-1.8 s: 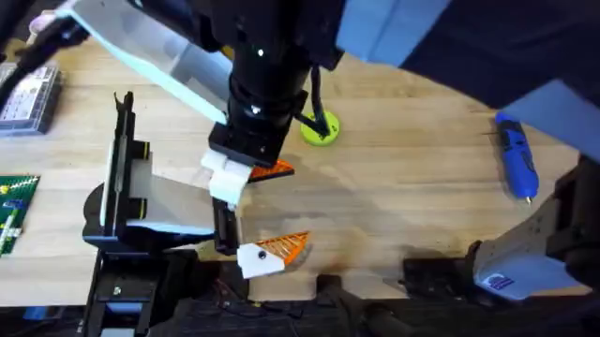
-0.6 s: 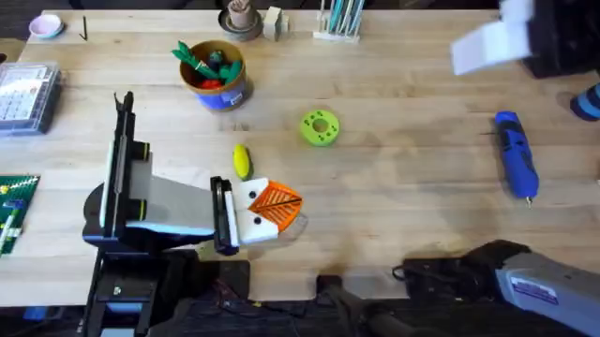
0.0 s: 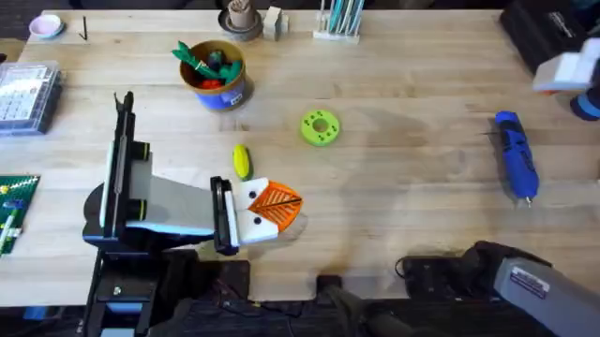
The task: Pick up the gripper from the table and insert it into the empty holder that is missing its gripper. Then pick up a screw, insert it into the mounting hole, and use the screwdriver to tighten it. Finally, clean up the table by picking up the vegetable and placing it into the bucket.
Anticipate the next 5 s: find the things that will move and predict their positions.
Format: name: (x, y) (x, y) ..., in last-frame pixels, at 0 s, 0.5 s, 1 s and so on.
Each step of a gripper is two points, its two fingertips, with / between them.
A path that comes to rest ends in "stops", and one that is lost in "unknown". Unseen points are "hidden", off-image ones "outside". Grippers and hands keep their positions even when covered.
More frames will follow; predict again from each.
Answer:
blue electric screwdriver: (517, 156) (517, 156) (517, 156) (516, 156) (516, 156) (515, 156) (518, 153) (528, 126) (546, 86) (546, 72) (500, 66)
right gripper: (544, 92)/(598, 90) (523, 110)/(573, 112) (507, 126)/(552, 129) (503, 134)/(541, 136) (500, 136)/(536, 138) (498, 137)/(531, 141) (501, 134)/(532, 139) (512, 106)/(544, 110) (535, 58)/(569, 62) (539, 42)/(575, 43) (489, 53)/(528, 41)

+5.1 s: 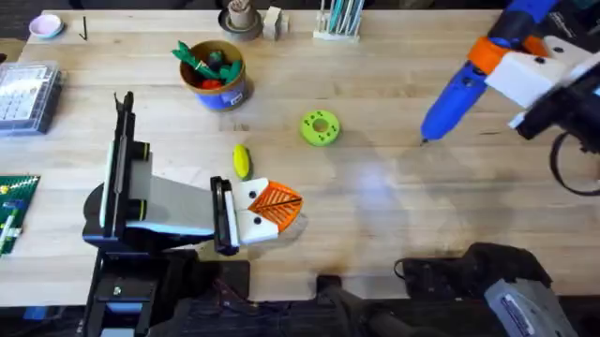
blue electric screwdriver: (485, 64) (411, 53) (325, 55) (300, 69) (270, 86) (245, 105) (235, 116) (236, 118) (236, 119) (237, 119) (239, 107)
right gripper: (473, 53)/(513, 39) (400, 43)/(433, 22) (308, 44)/(341, 16) (276, 78)/(306, 39) (243, 104)/(270, 61) (220, 123)/(240, 80) (211, 134)/(228, 90) (213, 136)/(229, 92) (214, 135)/(230, 92) (215, 134)/(231, 92) (214, 126)/(233, 82)

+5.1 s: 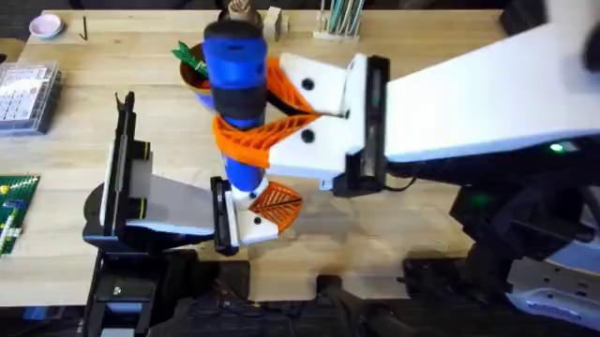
blue electric screwdriver: (239, 105) (312, 54) (390, 68) (401, 60) (385, 77) stops
left gripper: (302, 198)/(302, 200) (302, 198)/(302, 200) (302, 198)/(302, 200) (302, 198)/(302, 200) (302, 198)/(302, 200) (302, 198)/(302, 200) (301, 197)/(303, 203) (298, 189)/(304, 204) (290, 174)/(305, 201) (282, 158)/(305, 197) (240, 154)/(280, 173)
right gripper: (214, 124)/(233, 80) (292, 56)/(315, 28) (372, 65)/(389, 47) (380, 65)/(394, 46) (363, 90)/(371, 65) (356, 94)/(372, 43) (365, 83)/(395, 40) (385, 80)/(428, 56) (391, 91)/(440, 70) (397, 102)/(452, 83) (399, 106)/(457, 89)

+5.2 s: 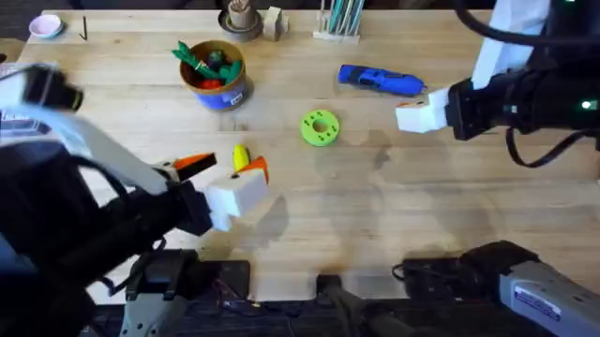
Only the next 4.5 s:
yellow toy corn: (242, 161) (242, 161) (242, 161) (242, 161) (241, 161) (237, 148) (232, 113) (212, 66) (205, 62) (208, 72)
left gripper: (215, 156)/(263, 157) (200, 153)/(254, 157) (219, 167)/(266, 148) (223, 168)/(271, 155) (225, 168)/(260, 160) (230, 151)/(246, 148) (225, 113)/(242, 111) (204, 67)/(220, 63) (191, 58)/(221, 50) (183, 59)/(235, 46)

